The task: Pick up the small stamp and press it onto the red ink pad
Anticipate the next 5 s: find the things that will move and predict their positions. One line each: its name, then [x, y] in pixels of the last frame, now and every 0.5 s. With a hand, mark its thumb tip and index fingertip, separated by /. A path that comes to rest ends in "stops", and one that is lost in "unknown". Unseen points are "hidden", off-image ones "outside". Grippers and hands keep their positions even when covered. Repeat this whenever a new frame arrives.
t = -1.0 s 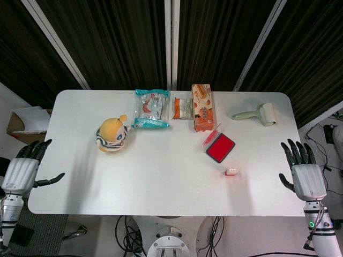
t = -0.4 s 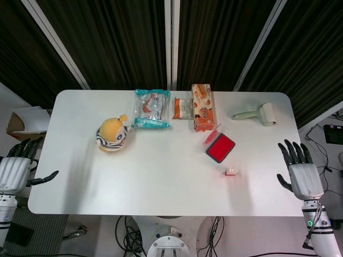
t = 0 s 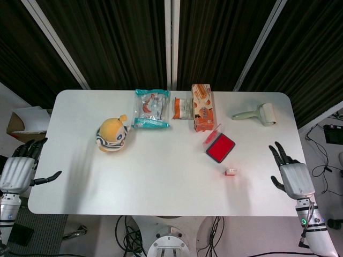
small white and red stamp: [232, 172] [232, 172] [232, 172] [232, 172] [232, 172] [232, 172] [232, 167] [224, 150] stops
left robot hand: [61, 171]/[47, 138] [60, 173]/[46, 140] [57, 175]/[43, 141] stops
right robot hand: [272, 177]/[270, 146] [249, 178]/[242, 150] [237, 177]/[230, 157] [234, 176]/[230, 164] [232, 175]/[229, 166] [231, 175]/[228, 167] [231, 170]/[229, 164] [222, 153]/[220, 146] [220, 152]/[217, 145] [220, 151]/[217, 144] [222, 152]/[219, 145]

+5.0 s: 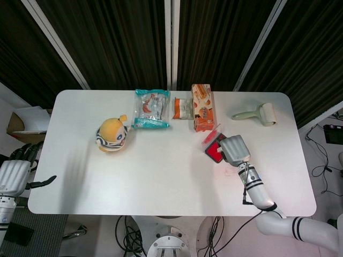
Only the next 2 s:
small white and red stamp: [223, 149] [233, 168] [232, 170] stops
right robot hand: [222, 152]/[219, 145] [232, 171]/[229, 164] [231, 173]/[228, 167] [230, 174]/[226, 165] [230, 174]/[225, 164]

